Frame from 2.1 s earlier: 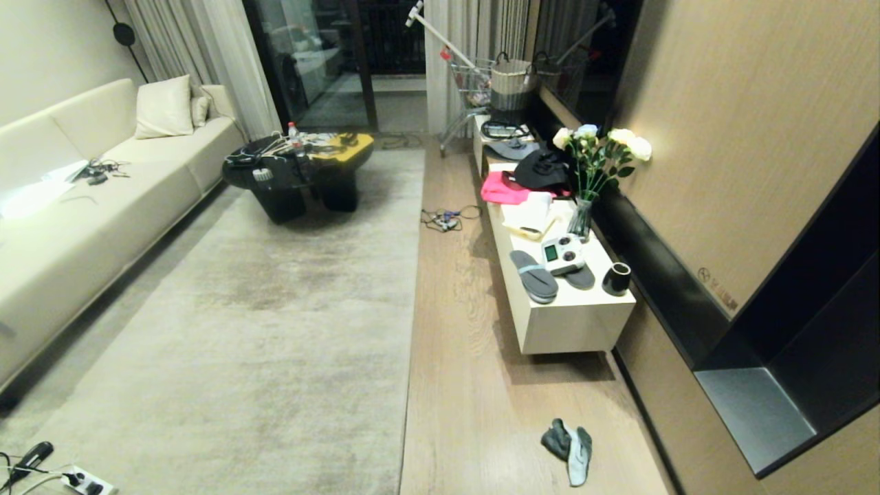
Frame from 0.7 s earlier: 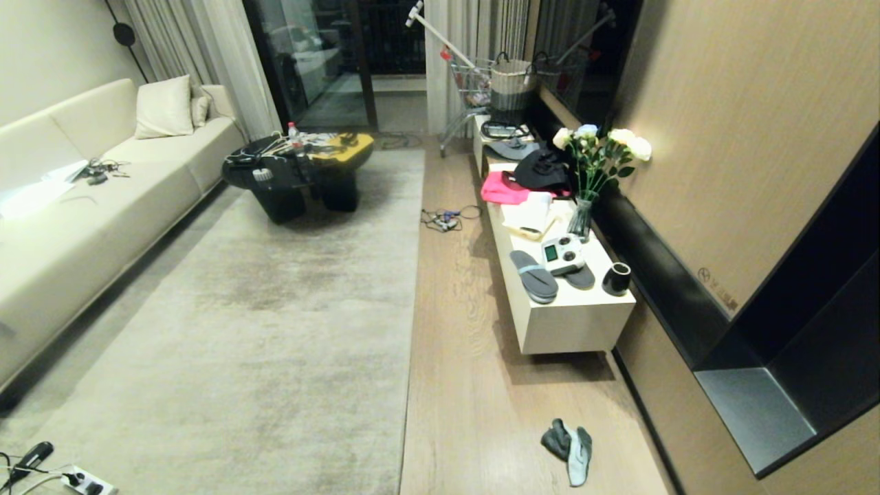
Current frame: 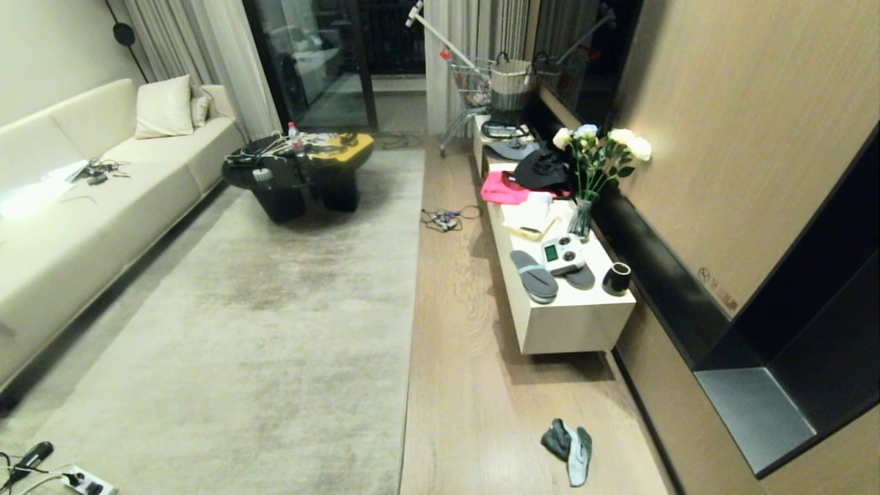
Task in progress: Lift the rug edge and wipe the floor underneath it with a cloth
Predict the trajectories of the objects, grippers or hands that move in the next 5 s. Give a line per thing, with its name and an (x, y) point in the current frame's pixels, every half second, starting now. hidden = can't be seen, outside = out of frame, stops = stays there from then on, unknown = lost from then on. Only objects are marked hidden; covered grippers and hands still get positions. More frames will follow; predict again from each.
gray two-tone cloth: (568, 450) (569, 447) (573, 440) (578, 432) (584, 422) (588, 413) (589, 410) stops

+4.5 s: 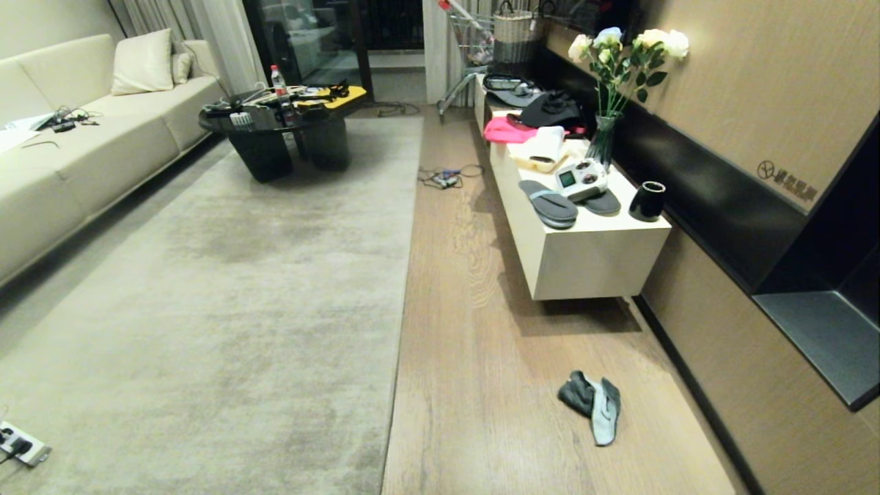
gray two-tone cloth: (593, 404) (593, 404) (593, 402) (595, 386) (598, 366) (602, 345) (607, 325) (615, 305) (625, 285) (636, 265) (651, 245)

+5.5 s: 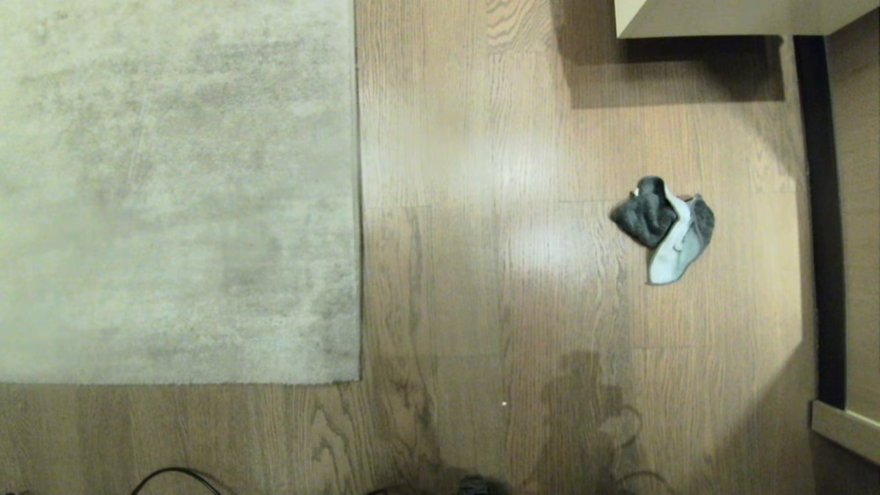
gray two-tone cloth: (667, 227) (690, 204) (709, 189) (725, 178) (737, 169) stops
robot's right gripper: outside outside outside outside outside outside outside outside (878, 362) (843, 264) (799, 211)

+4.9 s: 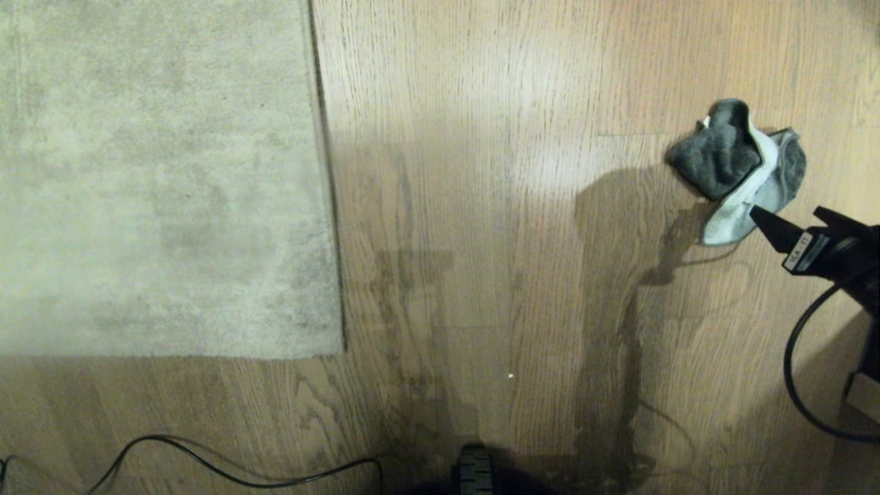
robot's right gripper: (802, 220) (800, 182) (802, 174) (788, 176) (778, 179) (772, 177) (770, 179) (772, 180) (769, 180) stops

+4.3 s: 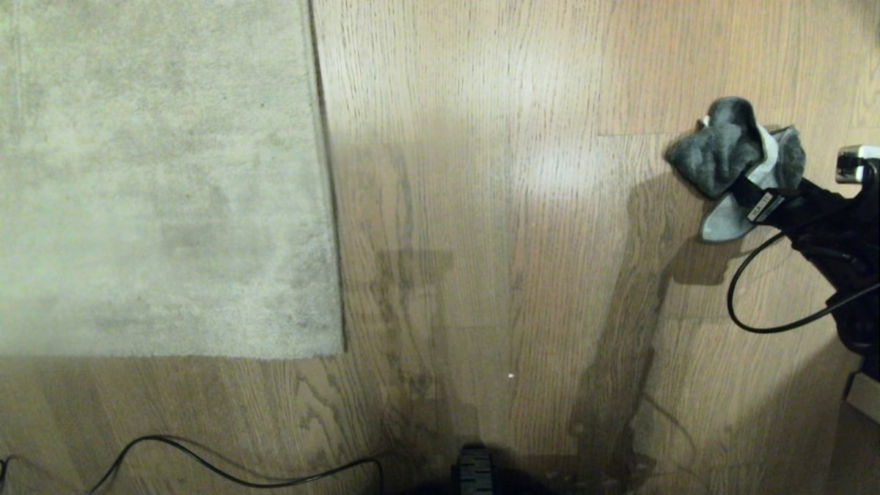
gray two-tone cloth: (737, 165) (738, 166) (739, 166) (739, 166) (738, 167) (738, 175) (743, 191) (754, 207) (759, 232) (772, 274) (782, 313)
robot's right gripper: (768, 181) (765, 183) (763, 185) (760, 186) (762, 183) (768, 188) (778, 202) (789, 216) (794, 242) (801, 298) (818, 328)

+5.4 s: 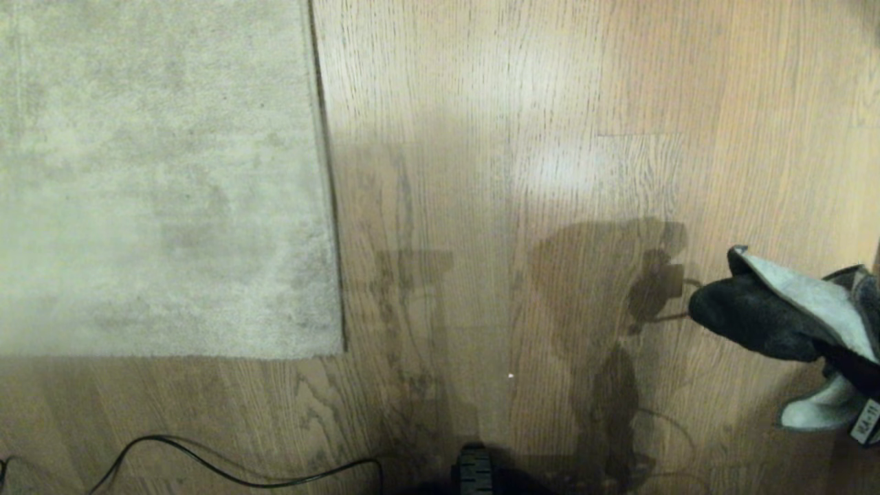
gray two-tone cloth: (799, 333) (828, 382) (839, 419) (842, 445) (840, 454) stops
robot's right gripper: (842, 350) outside outside outside outside stops

